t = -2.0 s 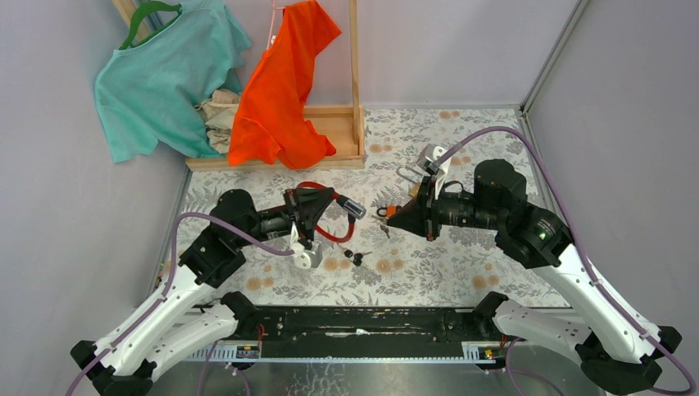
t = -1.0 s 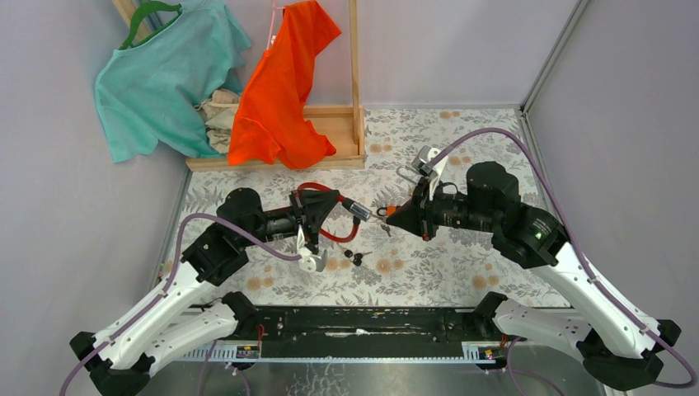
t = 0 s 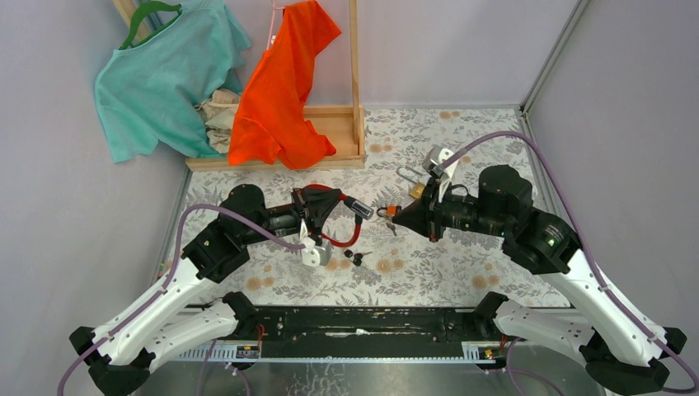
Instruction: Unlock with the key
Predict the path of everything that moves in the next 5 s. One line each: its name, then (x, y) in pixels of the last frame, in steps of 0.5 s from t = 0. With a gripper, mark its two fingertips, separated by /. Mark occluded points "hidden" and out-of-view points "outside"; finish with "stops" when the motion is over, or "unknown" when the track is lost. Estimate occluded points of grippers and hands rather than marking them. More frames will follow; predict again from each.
red cable lock: (335, 216) (335, 216) (335, 216) (335, 215) (335, 214) (335, 214) (333, 213) (334, 213) (329, 212) (324, 207) (332, 196)
silver keys: (389, 224) (386, 224) (385, 223) (385, 224) (382, 223) (380, 222) (377, 220) (375, 219) (370, 220) (365, 223) (375, 207)
robot's left gripper: (344, 195)/(344, 197) (344, 195)/(344, 196) (344, 195)/(344, 197) (344, 195)/(344, 197) (345, 195)/(345, 197) (345, 195)/(345, 197) (343, 194)/(343, 196) (344, 195)/(344, 196) (340, 191)/(340, 192) (335, 192)/(335, 193) (341, 179)/(341, 180)
robot's right gripper: (393, 217)/(393, 217) (389, 218)/(389, 218) (390, 218)/(390, 218) (390, 218)/(390, 218) (387, 218)/(387, 218) (384, 216)/(384, 216) (380, 215)/(380, 215) (379, 212)/(379, 212) (373, 209)/(373, 209) (367, 216)/(367, 216) (376, 208)/(383, 198)

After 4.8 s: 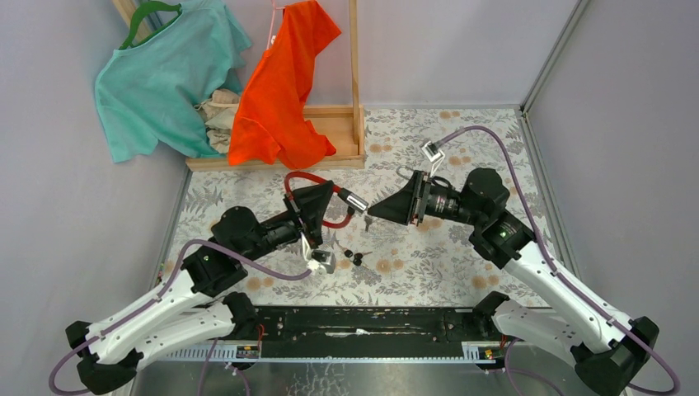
red cable lock: (325, 200) (344, 188) (345, 195) (353, 210) (353, 227) (354, 232) (362, 241) (371, 252) (375, 257) (365, 249) (363, 243)
silver keys: (368, 220) (390, 182) (392, 171) (389, 184) (382, 198) (380, 203) (373, 208) (364, 214) (355, 218) (345, 211) hidden
robot's left gripper: (337, 187)/(337, 188) (344, 158)/(345, 160) (348, 160)/(349, 162) (350, 168)/(358, 201) (358, 197)/(358, 215) (361, 205)/(359, 227) (362, 214)/(361, 221) (350, 220)/(349, 230) (345, 220)/(343, 230) (328, 225)/(329, 233) (329, 207)/(331, 214)
robot's right gripper: (369, 209)/(372, 207) (381, 206)/(390, 184) (361, 195)/(362, 194) (370, 210)/(371, 208) (368, 228)/(369, 226) (369, 235)/(370, 232) (368, 241)/(369, 235) (376, 232)/(381, 208) (357, 217)/(365, 202) (379, 206)/(401, 184) (373, 227)/(396, 213)

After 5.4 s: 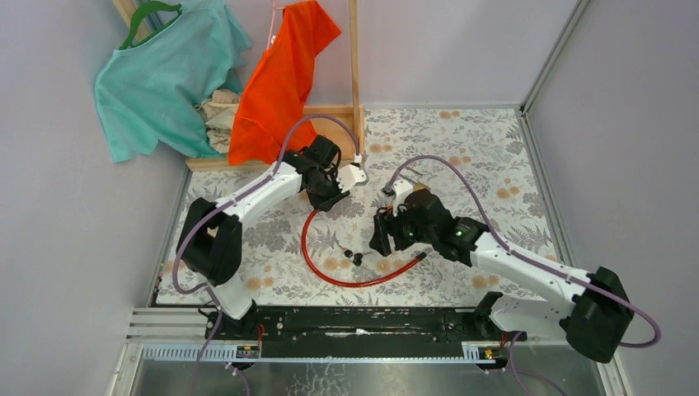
robot's left gripper: (325, 202)/(327, 208) (317, 202)/(320, 208) (313, 172)/(326, 196) (305, 158)/(321, 183) (308, 186)/(321, 211) (302, 196)/(314, 219) (285, 178)/(302, 200) (285, 179)/(302, 200) (299, 196)/(307, 219) (314, 221)/(310, 245) (328, 239)/(320, 263)
robot's right gripper: (370, 244)/(389, 233) (360, 261)/(376, 248) (354, 267)/(369, 253) (356, 258)/(361, 253) (359, 252)/(359, 252) (350, 257)/(363, 243) (345, 255)/(352, 244) (345, 246)/(345, 246) (351, 240)/(351, 240) (340, 254)/(340, 254) (343, 260)/(343, 260)

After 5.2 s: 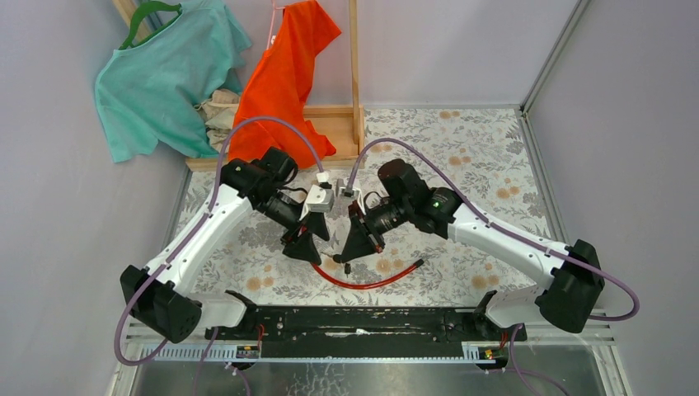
black-headed keys: (341, 261) (342, 257) (344, 253) (341, 247) (350, 243) (383, 236) (417, 233) (426, 234) (427, 233) (428, 232) (411, 228)
orange padlock: hidden hidden hidden hidden hidden (389, 212) hidden (389, 212) (388, 214) (379, 221) (335, 218)
robot's left gripper: (330, 241)/(322, 263) (330, 249)/(330, 249) (332, 246)/(332, 246) (334, 242)/(334, 242) (337, 226)/(336, 244) (347, 199)/(355, 218) (386, 202)/(392, 221) (389, 202)/(391, 221) (390, 207)/(390, 220) (380, 212)/(380, 225) (343, 209)/(338, 226)
robot's right gripper: (342, 258)/(342, 258) (341, 250)/(341, 250) (338, 245)/(340, 233) (339, 241)/(341, 235) (349, 234)/(349, 234) (383, 232)/(383, 232) (423, 229)/(423, 229) (428, 228)/(428, 228) (429, 228)/(429, 228) (428, 223)/(428, 223) (411, 218)/(411, 218)

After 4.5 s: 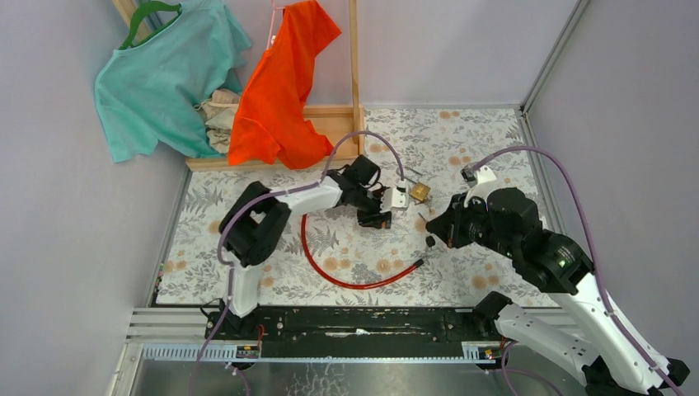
black-headed keys: (428, 232) (411, 228) (396, 230) (385, 228) (376, 222) (373, 222) stops
orange padlock: (379, 221) (336, 218) (341, 223) (342, 209) stops
robot's left gripper: (381, 213)/(380, 225) (343, 208)/(338, 224) (350, 219)/(346, 235) (350, 197)/(347, 213) (349, 196)/(347, 212) (350, 197)/(347, 213) stops
robot's right gripper: (429, 224)/(429, 224) (412, 218)/(412, 218) (399, 224)/(399, 224) (385, 222)/(385, 222) (376, 215)/(376, 215) (371, 217)/(371, 217) stops

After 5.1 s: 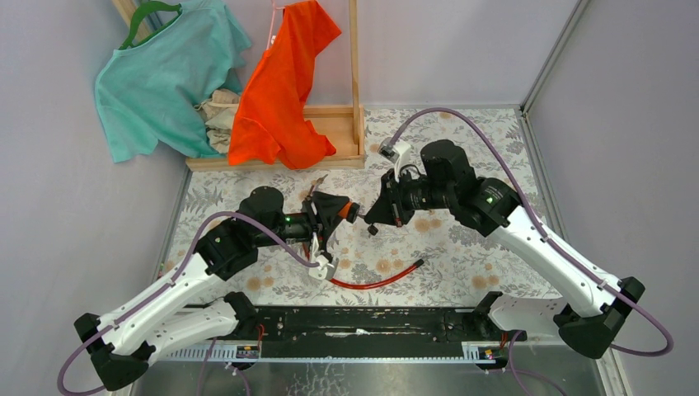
black-headed keys: (368, 223) (359, 219) (358, 218) (362, 220) hidden hidden (381, 232) (377, 226) (375, 224) (380, 231) (378, 229)
robot's left gripper: (352, 203)/(348, 216) (348, 197)/(345, 211) (344, 200)/(341, 212) (355, 203)/(352, 212) (356, 193)/(355, 205) (353, 193)/(351, 213) (348, 207)/(346, 220) (345, 194)/(344, 204) (346, 173)/(347, 199) (331, 184)/(332, 206) (332, 191)/(332, 216)
robot's right gripper: (366, 217)/(366, 217) (357, 209)/(357, 209) (351, 213)/(351, 213) (355, 216)/(366, 205) (344, 213)/(354, 200) (350, 212)/(355, 206) (357, 229)/(361, 222) (353, 223)/(357, 219) (353, 218)/(355, 217) (354, 224)/(355, 224) (353, 223)/(354, 224)

